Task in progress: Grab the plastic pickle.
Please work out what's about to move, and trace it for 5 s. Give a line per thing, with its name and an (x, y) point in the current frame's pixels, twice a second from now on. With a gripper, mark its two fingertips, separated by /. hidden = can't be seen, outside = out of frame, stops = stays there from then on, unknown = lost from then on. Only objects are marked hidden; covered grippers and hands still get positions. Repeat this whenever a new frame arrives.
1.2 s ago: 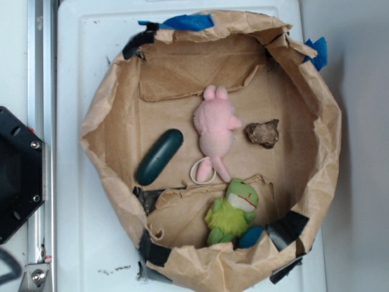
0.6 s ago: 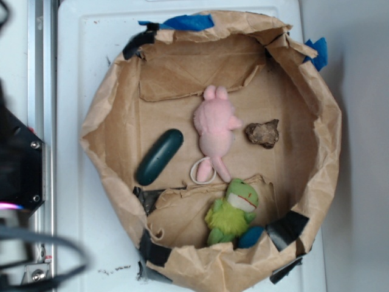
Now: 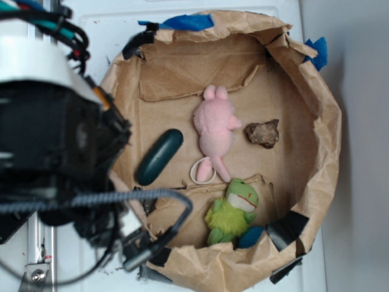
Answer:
dark green plastic pickle: (159, 157) (159, 157) (159, 157) (159, 157) (159, 157) (159, 157) (159, 157) (154, 155) (146, 154) hidden hidden
robot's right gripper: (78, 154)/(120, 227) (133, 118)/(171, 180) (164, 129)/(202, 184) (165, 136)/(201, 190) (158, 140)/(193, 192) (144, 154)/(180, 197) (149, 141)/(185, 181) (150, 140)/(179, 178) (144, 144)/(166, 173) (143, 145)/(165, 176) (217, 156)/(234, 200)

